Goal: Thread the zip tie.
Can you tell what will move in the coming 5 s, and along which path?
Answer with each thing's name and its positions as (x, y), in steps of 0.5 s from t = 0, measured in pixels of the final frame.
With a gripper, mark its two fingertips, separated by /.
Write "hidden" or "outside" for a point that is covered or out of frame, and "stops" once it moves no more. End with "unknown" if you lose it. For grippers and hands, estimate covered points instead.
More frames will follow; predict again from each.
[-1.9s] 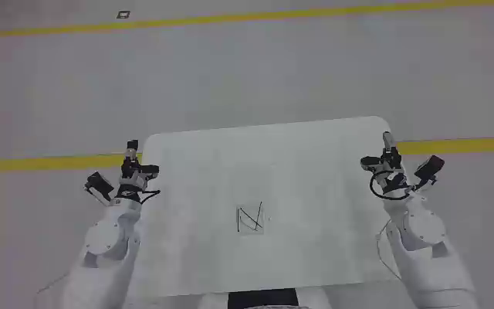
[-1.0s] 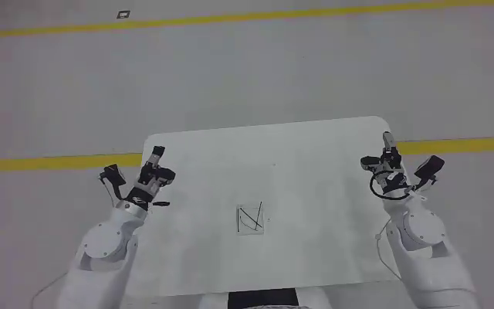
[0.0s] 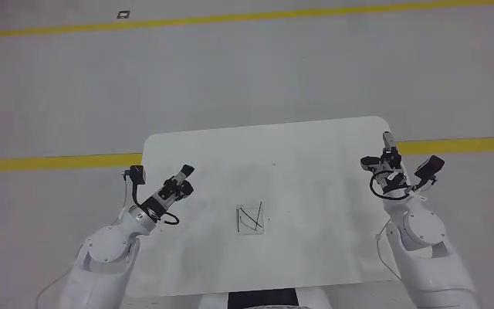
robot's left gripper: (187, 183)/(190, 167) (204, 197)/(208, 186) (217, 200)/(229, 196) (217, 200)/(229, 196) (217, 200)/(229, 196) (226, 199)/(246, 198) (230, 198)/(255, 198) (234, 203)/(261, 203) (239, 207)/(269, 211) (242, 212)/(274, 222) (245, 215)/(275, 227)

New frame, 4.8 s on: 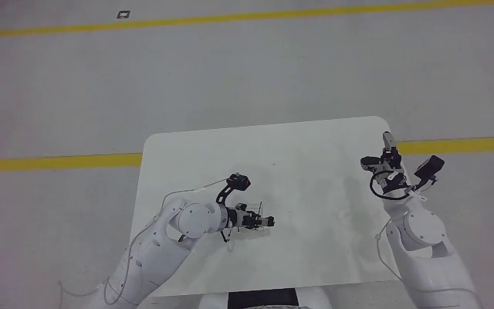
robot's left gripper: (242, 212)/(274, 222) (245, 212)/(274, 224) (244, 213)/(273, 226) (248, 213)/(273, 225) (253, 216)/(263, 221) (253, 216)/(257, 218) (254, 215)/(260, 217) (253, 216)/(261, 220) (255, 217)/(264, 221) (257, 218)/(263, 220) (259, 219)/(260, 220)

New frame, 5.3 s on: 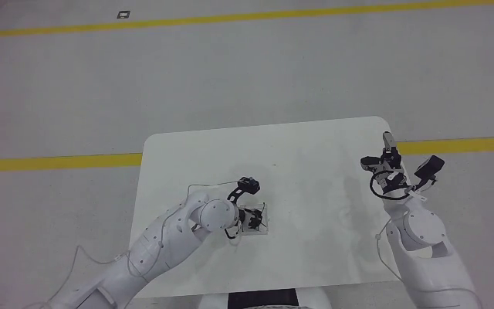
black zip tie: (260, 217) (259, 216) (257, 217) (256, 218) (245, 224) (228, 229) (222, 228) (223, 231) (224, 236) stops
robot's left gripper: (260, 220)/(260, 220) (259, 219)/(259, 219) (257, 219)/(258, 219) (256, 221)/(256, 221) (249, 226)/(249, 226) (229, 237)/(229, 237) (222, 232)/(222, 232) (223, 233)/(223, 233) (225, 243)/(225, 243) stops
robot's right gripper: (388, 131)/(366, 159) (388, 131)/(367, 159) (388, 131)/(367, 159) (388, 131)/(366, 159) (388, 131)/(366, 159) (388, 131)/(366, 159) (388, 131)/(367, 159) (388, 131)/(366, 159) (342, 134)/(337, 158) (323, 140)/(325, 161) (290, 159)/(300, 172)

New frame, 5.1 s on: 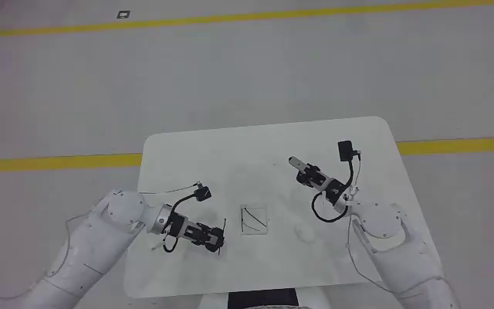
black zip tie: (222, 236) (226, 242) (231, 248) (234, 250) (238, 250) stops
robot's left gripper: (223, 243)/(223, 243) (230, 253)/(230, 253) (231, 254)/(231, 254) (235, 258)/(235, 258) (239, 258)/(239, 258) stops
robot's right gripper: (290, 159)/(300, 172) (272, 178)/(287, 188) (264, 186)/(280, 195) (251, 214)/(265, 219) (244, 222)/(255, 225) (241, 229)/(250, 230) (237, 231)/(242, 230) (239, 235)/(243, 234) stops

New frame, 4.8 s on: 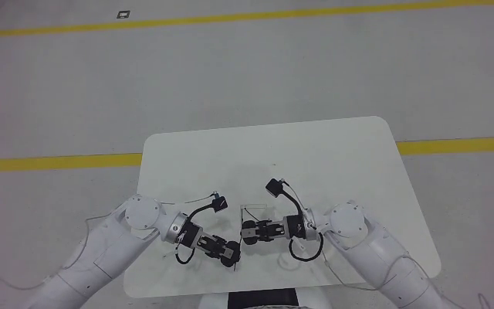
black zip tie: (239, 250) (239, 250) (239, 250) (245, 230) (247, 226) (252, 210) (255, 200) (251, 199) (249, 200) (246, 203) (245, 203)
robot's left gripper: (239, 258)/(239, 258) (239, 258)/(239, 258) (239, 258)/(239, 258) (233, 253)/(239, 259) (230, 247)/(237, 251) (233, 233)/(235, 231) (232, 227)/(229, 219) (238, 221)/(233, 208) (239, 221)/(232, 206) (240, 214)/(234, 199) (243, 215)/(239, 199)
robot's right gripper: (240, 235)/(241, 234) (239, 234)/(240, 234) (239, 233)/(240, 233) (246, 218)/(246, 218) (248, 215)/(248, 215) (259, 198)/(259, 198) (262, 191)/(262, 191) (259, 191)/(259, 191) (259, 190)/(259, 191) (254, 196)/(254, 196) (252, 197)/(252, 197)

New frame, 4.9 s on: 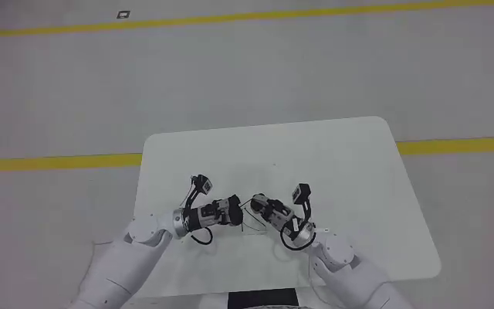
black zip tie: (245, 203) (243, 203) (246, 204) (247, 206) (248, 207) (247, 208) (247, 208) (246, 208) (245, 207) (238, 207) (234, 207)
robot's left gripper: (242, 214)/(236, 199) (245, 213)/(242, 199) (247, 211)/(245, 198) (250, 209)/(249, 202) (250, 210)/(249, 203) (250, 209)/(250, 203) (251, 207)/(250, 203) (250, 205)/(250, 204) (250, 204)/(250, 203) (247, 202)/(247, 202) (243, 202)/(243, 202)
robot's right gripper: (253, 196)/(253, 196) (252, 196)/(252, 196) (254, 197)/(253, 197) (254, 199)/(254, 199) (256, 201)/(256, 201) (256, 203)/(256, 203) (253, 205)/(253, 205) (254, 203)/(254, 203) (254, 202)/(254, 202) (265, 190)/(262, 202) (275, 187)/(267, 207)

